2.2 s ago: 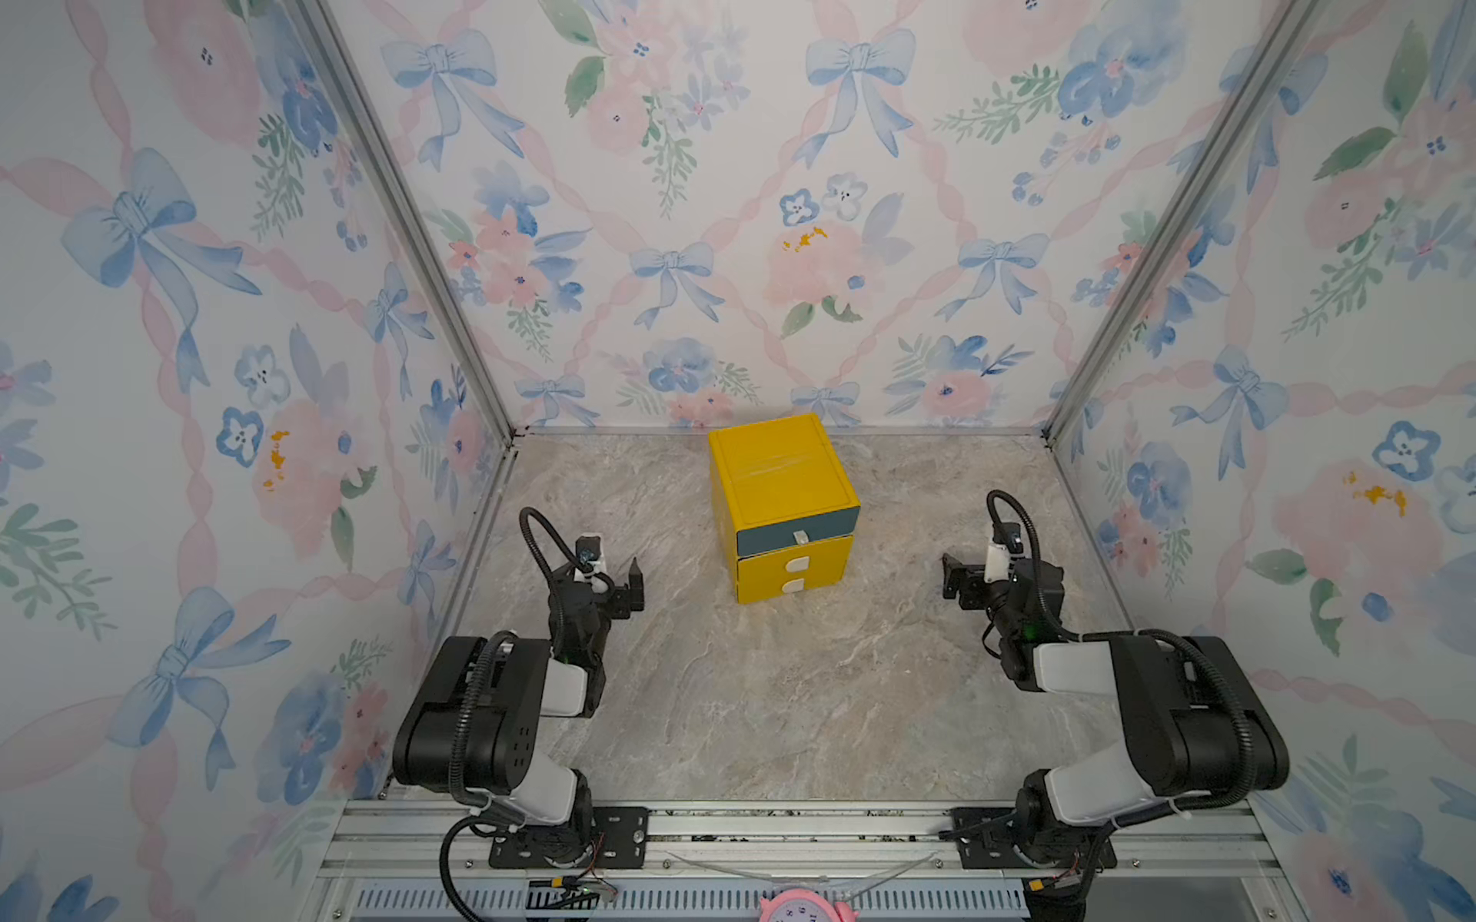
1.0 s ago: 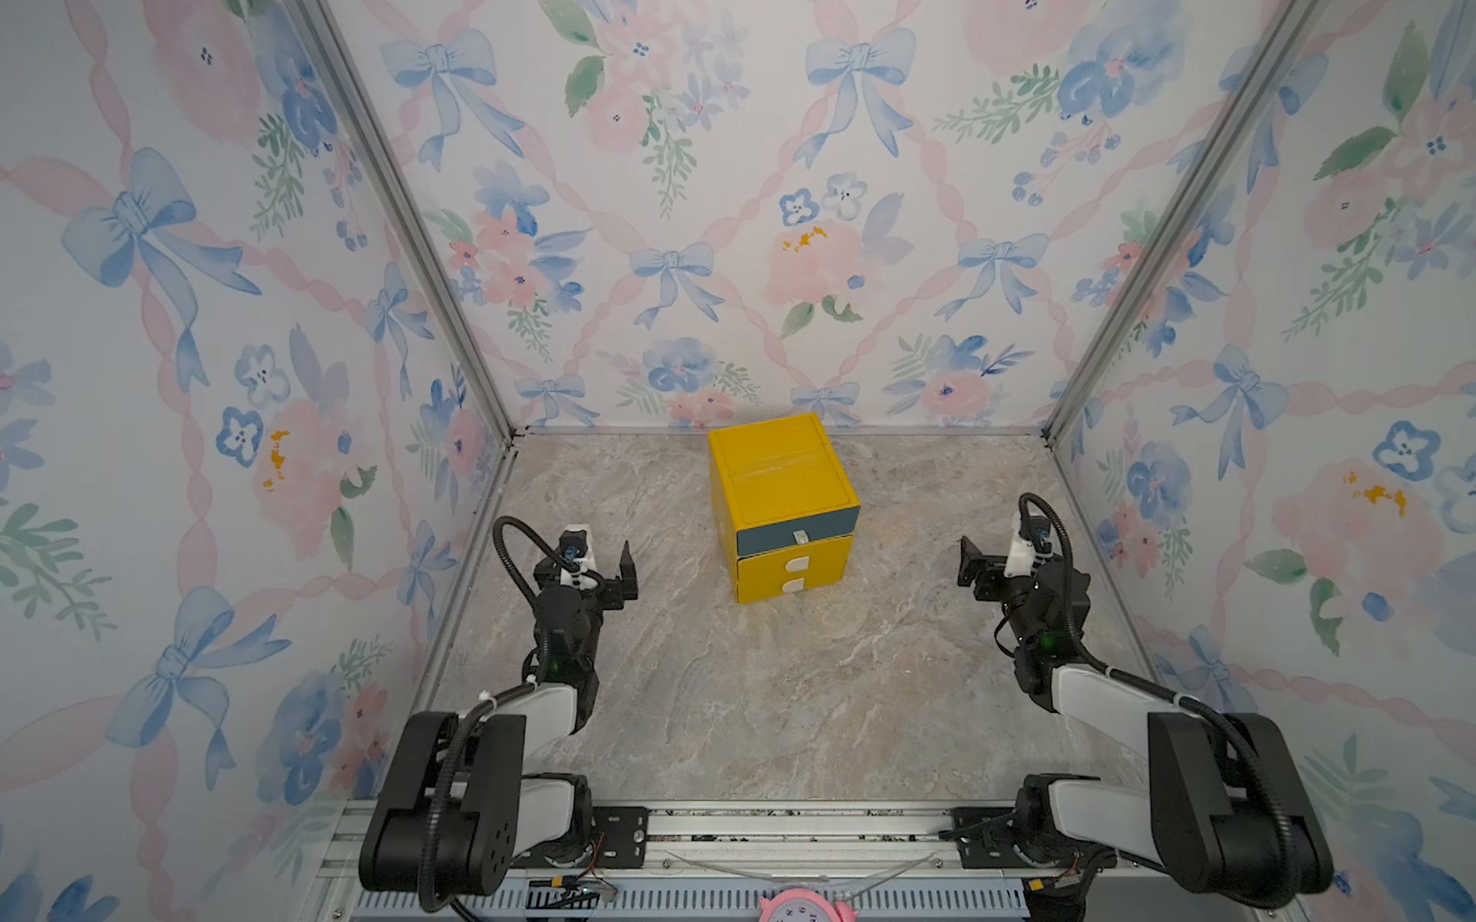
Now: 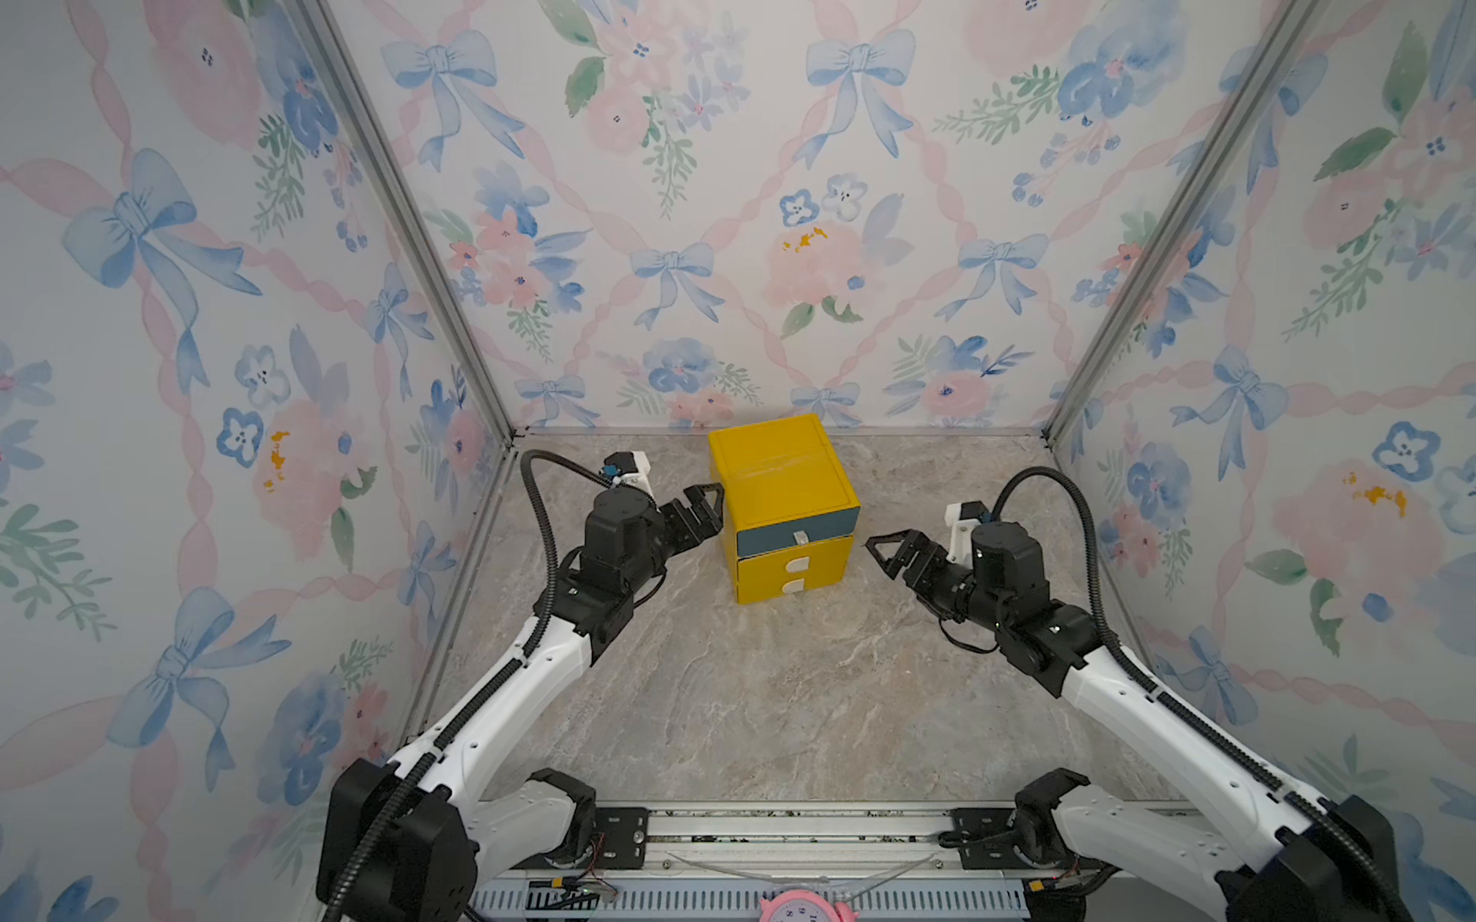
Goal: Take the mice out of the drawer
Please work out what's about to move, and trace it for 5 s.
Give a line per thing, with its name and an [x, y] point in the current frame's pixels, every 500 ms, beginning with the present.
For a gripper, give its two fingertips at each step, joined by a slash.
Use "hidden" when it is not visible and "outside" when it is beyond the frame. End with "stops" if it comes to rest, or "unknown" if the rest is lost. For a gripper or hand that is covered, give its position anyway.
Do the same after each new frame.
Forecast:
blue drawer: [793, 519] [795, 519] [796, 519] [800, 524] [811, 536] [826, 551] stops
robot's left gripper: [676, 509]/[721, 489] [726, 510]/[756, 491] [729, 509]/[755, 493] [726, 507]/[750, 491] [729, 507]/[751, 491] [729, 510]/[755, 492] [706, 516]/[741, 494] [717, 548]/[753, 528] [735, 561]/[772, 545] stops
robot's right gripper: [870, 543]/[904, 573] [804, 543]/[819, 564] [796, 533]/[801, 543] [802, 539]/[802, 541] [824, 567]/[824, 569] [845, 581]/[848, 588] [857, 589]/[875, 611] [884, 530]/[926, 536] [829, 530]/[871, 512] [821, 542]/[860, 518] [825, 544]/[861, 522]

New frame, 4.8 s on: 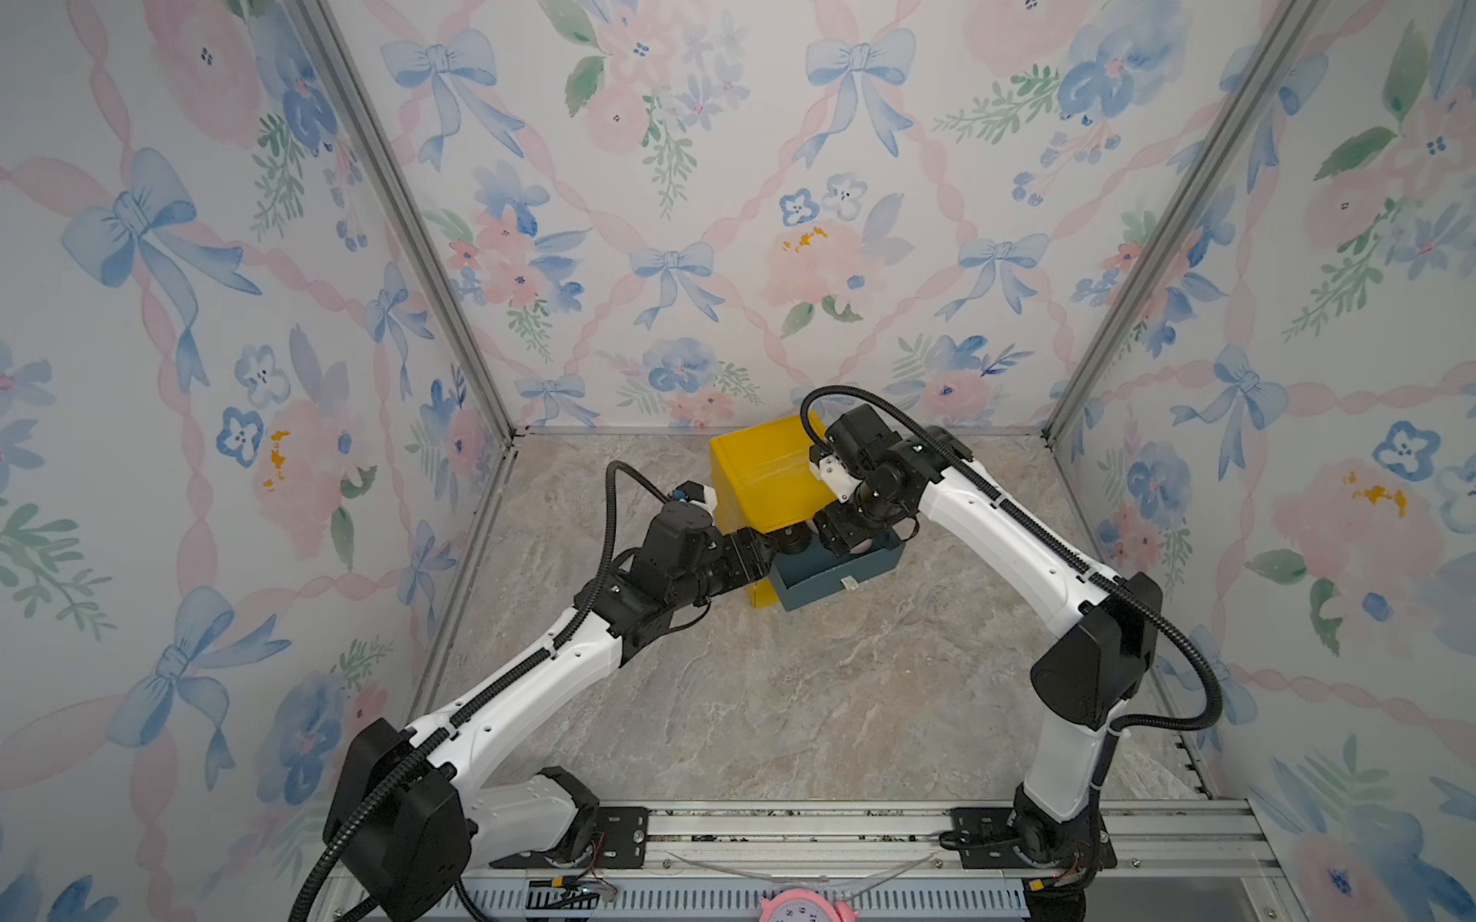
pink computer mouse: hidden hidden hidden hidden [821, 537] [823, 539] [828, 539] [832, 538] [840, 531] [858, 526] [908, 531]
robot's right gripper: [827, 543]/[865, 519] [819, 549]/[856, 525] [814, 547]/[843, 527] [818, 539]/[845, 521] [830, 529]/[857, 513] [823, 538]/[857, 520] [810, 539]/[842, 523] [812, 537]/[838, 523] [821, 529]/[848, 518] [830, 514]/[856, 506] [908, 509]/[937, 509]

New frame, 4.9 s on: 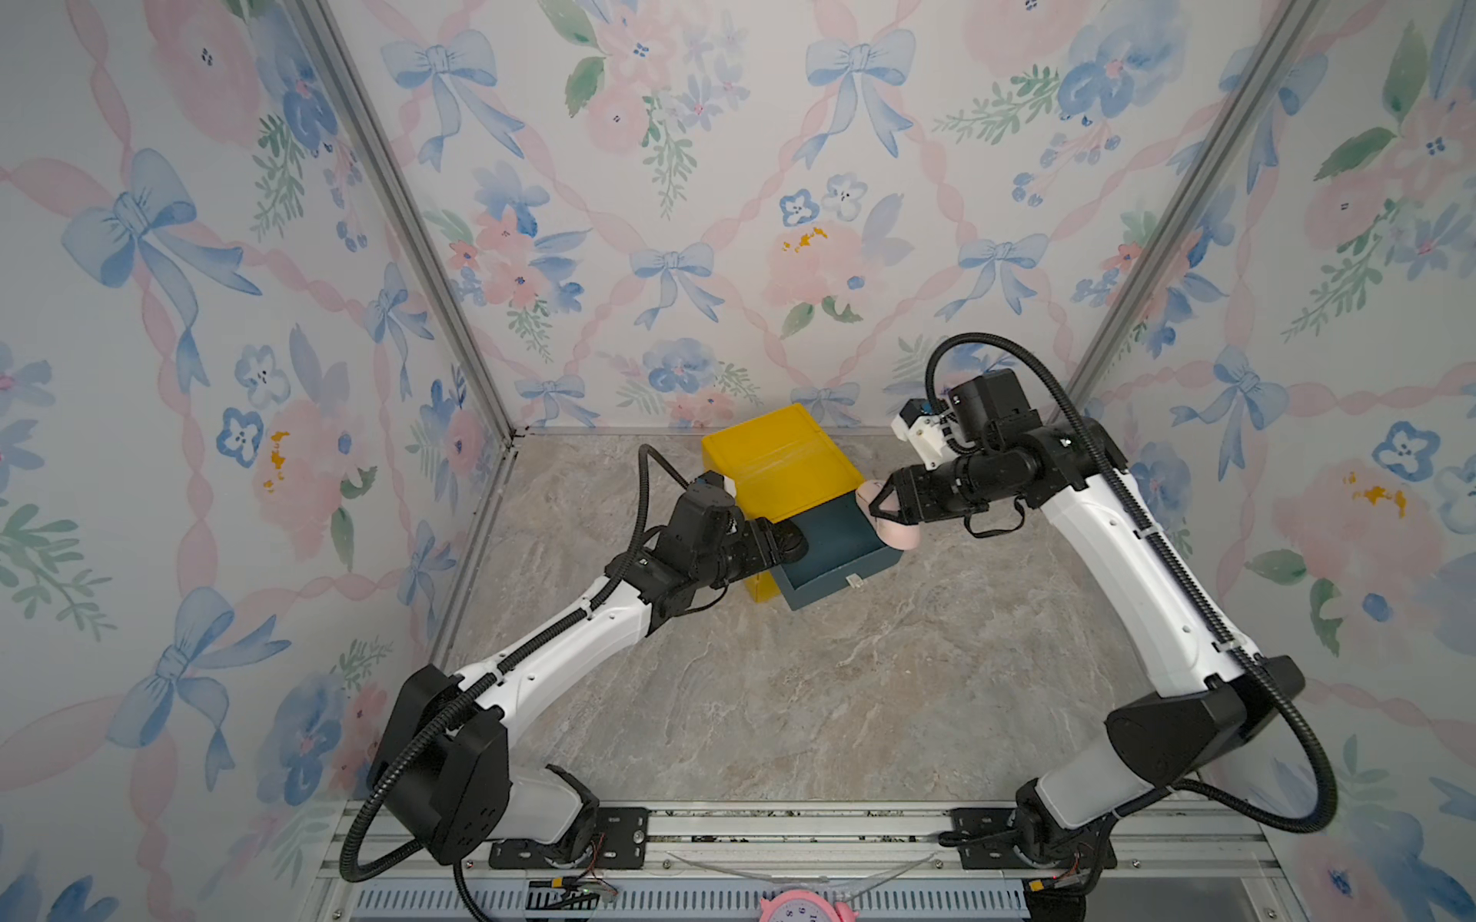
pink computer mouse: [888, 516] [987, 590] [970, 607] stops
robot's right gripper: [876, 508]/[904, 504] [970, 574]/[1001, 584] [957, 597]/[987, 608] [951, 602]/[986, 616] [958, 510]/[1004, 519] [833, 523]/[879, 506] [780, 547]/[819, 528] [776, 550]/[813, 531] [778, 553]/[810, 536] [781, 547]/[808, 535] [807, 526]/[832, 518]

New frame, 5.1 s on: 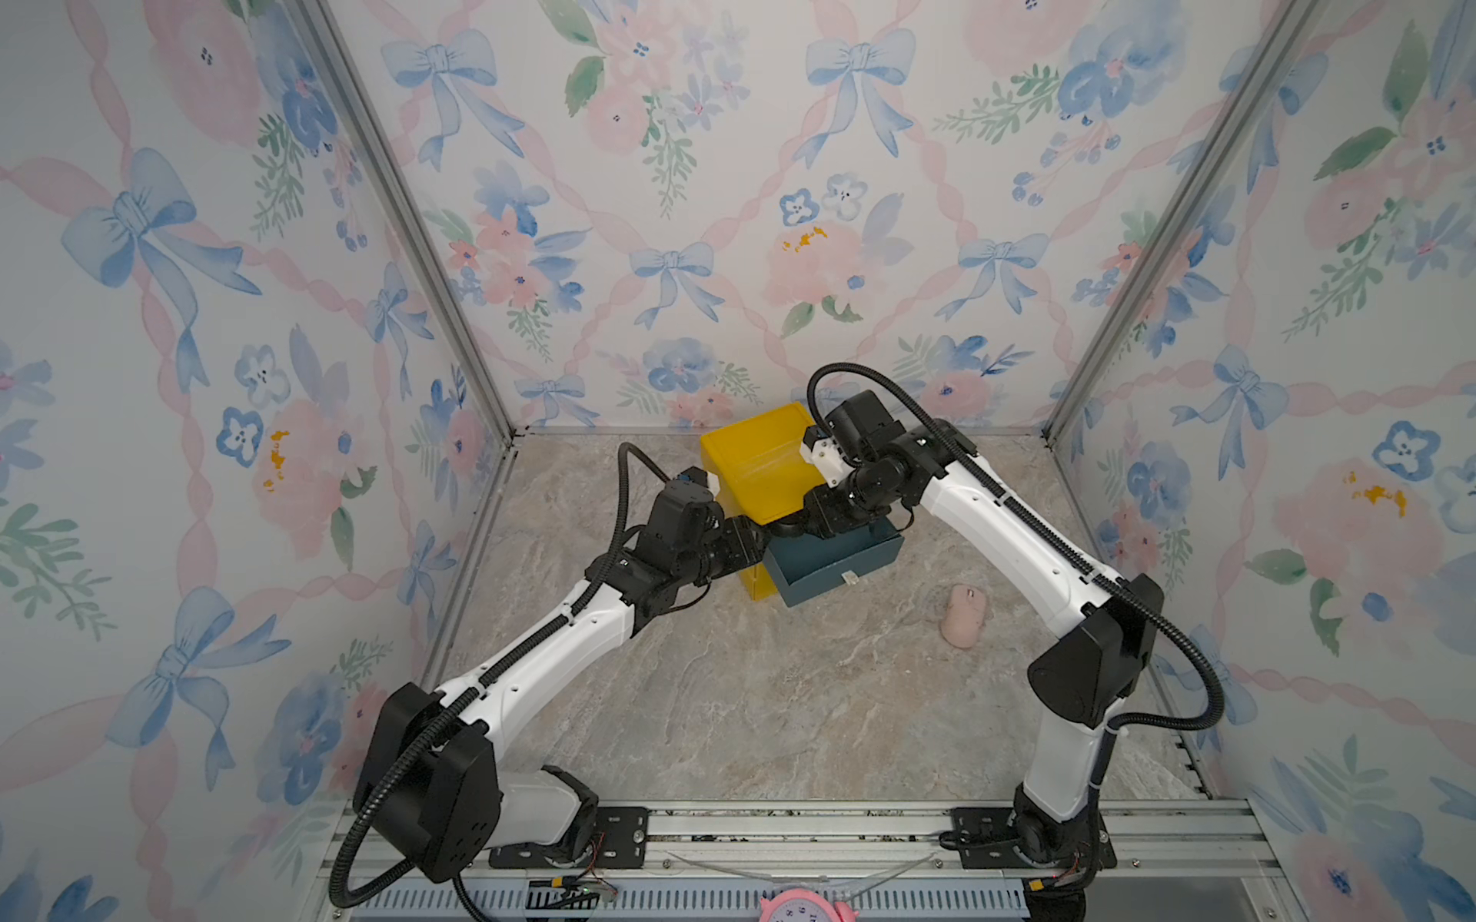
robot's right gripper: [804, 528]/[831, 519] [777, 547]/[813, 531] [775, 537]/[803, 522] [781, 536]/[803, 524] [789, 537]/[812, 525] [794, 549]/[821, 535] [804, 554]/[833, 539] [780, 540]/[818, 522] [772, 532]/[805, 516] [776, 530]/[798, 518] [792, 525]/[813, 513]

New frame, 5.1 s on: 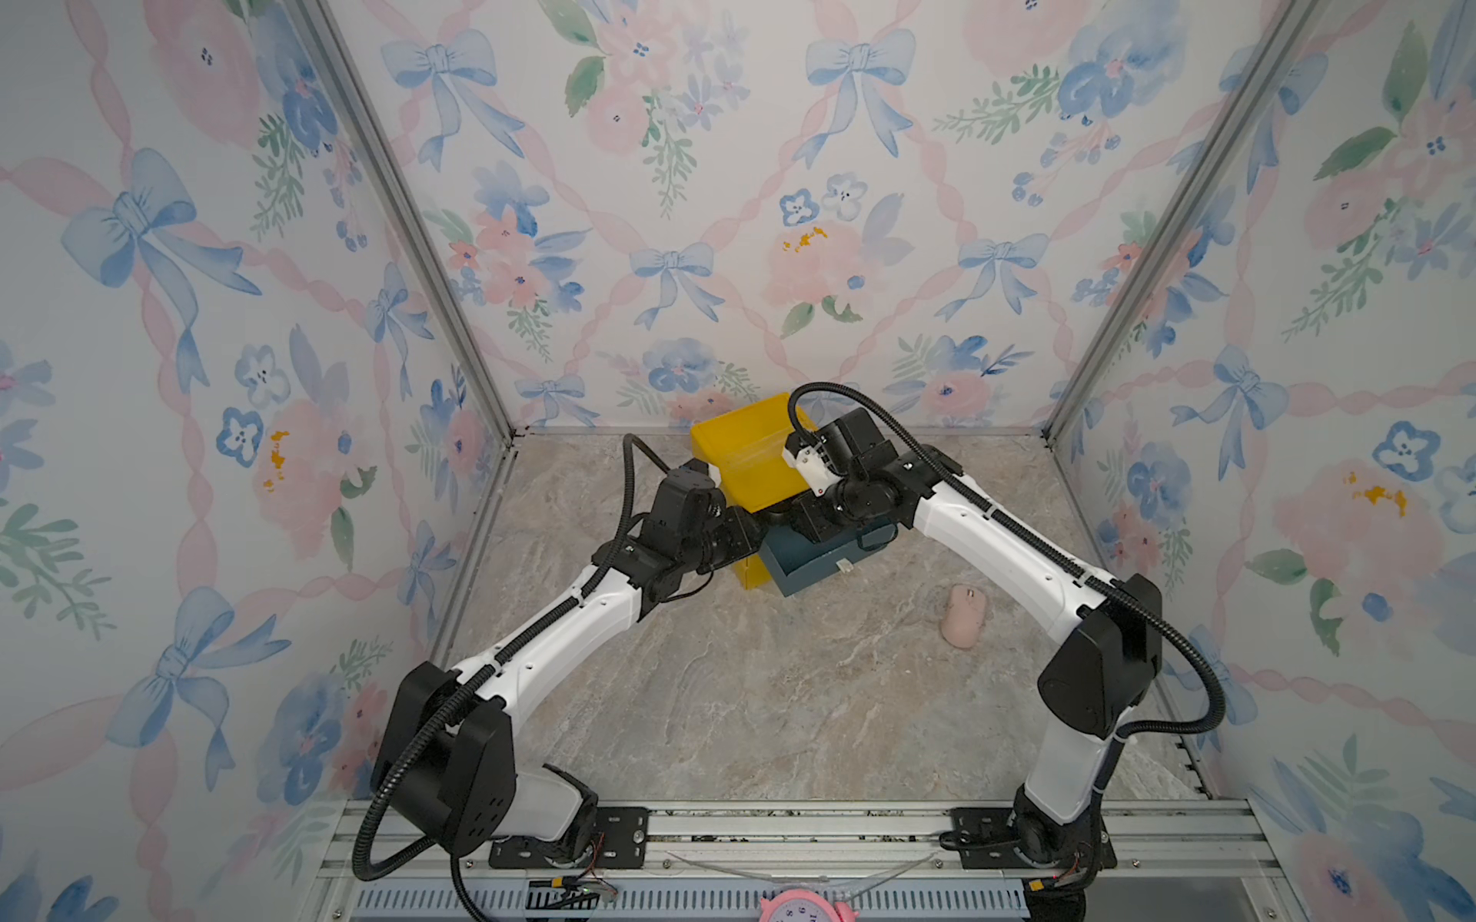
robot's left gripper: [752, 534]/[767, 527] [753, 533]/[766, 526] [754, 529]/[765, 523] [751, 528]/[762, 522] [751, 527]/[762, 522] [740, 523]/[755, 515] [745, 524]/[760, 516] [746, 529]/[761, 521] [739, 524]/[754, 517] [730, 510]/[746, 501] [746, 520]/[760, 513]
robot's right gripper: [793, 524]/[814, 512] [771, 525]/[802, 508] [758, 520]/[786, 504] [763, 518]/[781, 508] [780, 512]/[797, 502] [779, 515]/[805, 501] [757, 519]/[788, 500] [751, 513]/[772, 500] [764, 508]/[778, 499] [770, 506]/[791, 492] [750, 511]/[781, 492]

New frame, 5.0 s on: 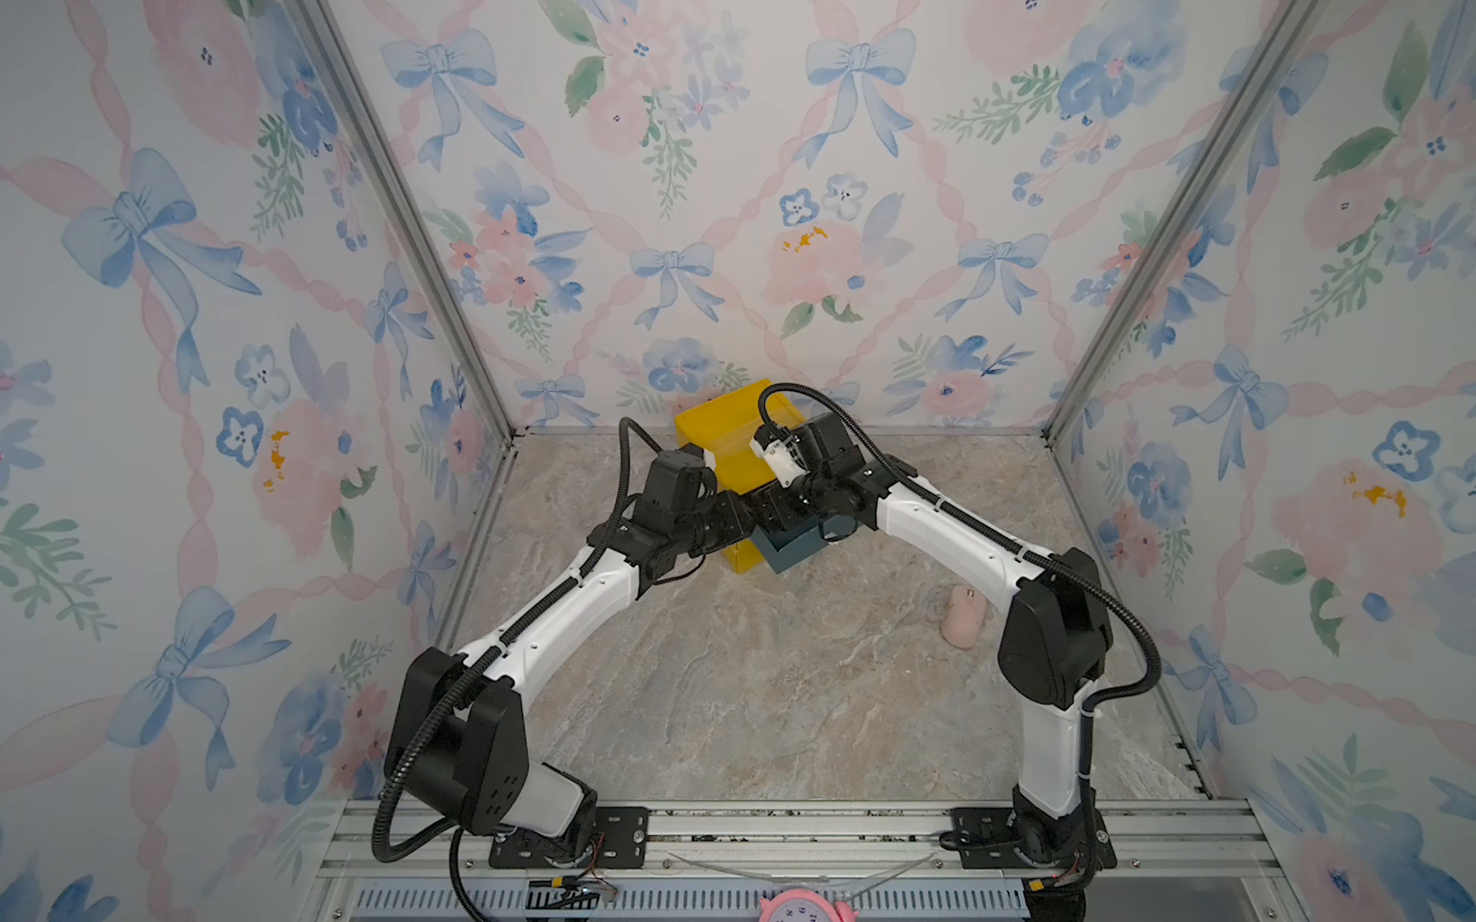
robot's left gripper: [747, 521]/[761, 514] [746, 521]/[759, 515] [746, 522]/[761, 516] [745, 522]/[760, 515] [744, 520]/[759, 513] [746, 521]/[759, 515] [738, 517]/[751, 512] [732, 514]/[746, 508] [715, 481]/[733, 472] [706, 478]/[723, 469] [686, 478]/[703, 467]
robot's right gripper: [749, 511]/[780, 492] [742, 503]/[769, 486] [753, 505]/[770, 493] [776, 498]/[793, 488] [765, 495]/[794, 478] [750, 501]/[782, 480] [755, 516]/[776, 496] [773, 495]/[801, 476] [749, 498]/[780, 473] [729, 508]/[755, 478] [720, 516]/[745, 483]

